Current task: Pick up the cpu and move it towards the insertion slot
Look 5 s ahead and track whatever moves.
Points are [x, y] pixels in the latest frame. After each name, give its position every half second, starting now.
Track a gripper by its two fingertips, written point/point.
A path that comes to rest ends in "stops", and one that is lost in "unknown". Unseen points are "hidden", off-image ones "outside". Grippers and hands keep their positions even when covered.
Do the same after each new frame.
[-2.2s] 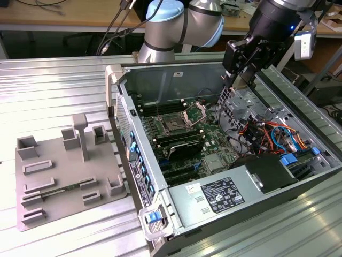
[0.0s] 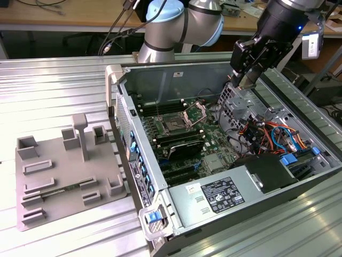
CPU chip: [247, 84] [248, 84] [250, 84] [251, 84] [253, 84] [254, 83] [256, 83] [257, 83] stops
gripper: [250, 81]/[236, 83] [252, 81]/[238, 83] [254, 80]/[239, 83] [255, 80]/[241, 83] [256, 80]/[242, 82] [258, 80]/[244, 82] [259, 80]/[245, 82] [261, 80]/[247, 82] [262, 79]/[248, 82] stops

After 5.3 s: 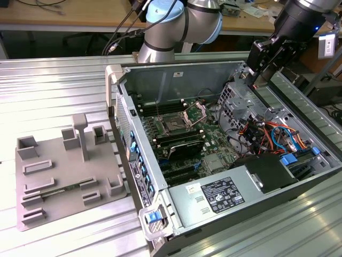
CPU chip: [260, 83] [260, 83] [259, 83] [259, 83] [259, 83] [258, 84] [258, 83] [258, 83] [257, 82] [255, 82] [253, 81]
gripper: [264, 79]/[250, 81] [263, 79]/[250, 82] [263, 80]/[249, 82] [262, 80]/[248, 82] [262, 80]/[248, 82] [262, 81]/[248, 83] [261, 81]/[247, 83] [261, 80]/[247, 83] [259, 79]/[246, 81] [256, 76]/[243, 78] [254, 75]/[240, 77]

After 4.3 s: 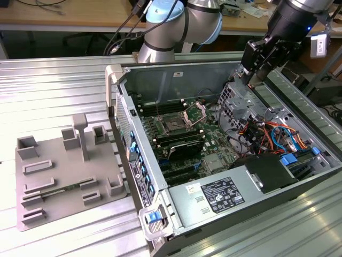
CPU chip: [256, 82] [254, 81] [252, 80] [249, 79] [247, 78] [246, 78] [244, 78] stops
gripper: [258, 78]/[245, 80] [254, 75]/[241, 77] [253, 75]/[239, 77] [251, 75]/[237, 77] [250, 75]/[236, 77] [249, 75]/[235, 77] [248, 75]/[234, 77] stops

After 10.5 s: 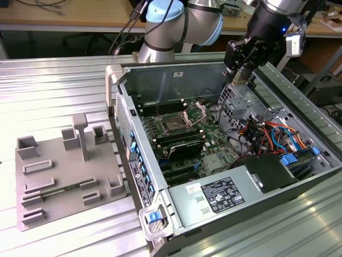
CPU chip: [239, 80] [238, 80] [237, 80] [236, 80] [236, 80] [235, 80] [234, 80] [233, 81] [231, 81] [230, 82] [228, 82]
gripper: [243, 77]/[229, 80] [242, 78]/[228, 80] [240, 78]/[226, 80] [239, 78]/[226, 80] [239, 78]/[225, 80] [238, 78]/[225, 80] [238, 78]/[224, 80] [237, 78]/[223, 80] [235, 79]/[221, 81] [233, 79]/[219, 81] [231, 79]/[217, 81]

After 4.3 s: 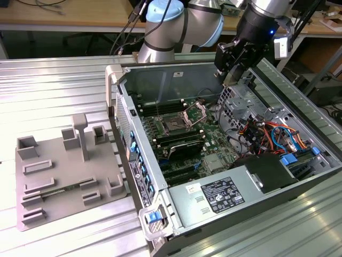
CPU chip: [230, 81] [229, 82] [227, 82] [226, 82] [224, 82] [223, 83] [220, 83] [219, 83] [218, 83] stops
gripper: [234, 79]/[220, 81] [232, 79]/[218, 81] [230, 79]/[216, 81] [229, 79]/[215, 81] [228, 79]/[214, 81] [227, 80]/[213, 82] [225, 80]/[211, 82] [223, 80]/[209, 82] [222, 80]/[208, 82] stops

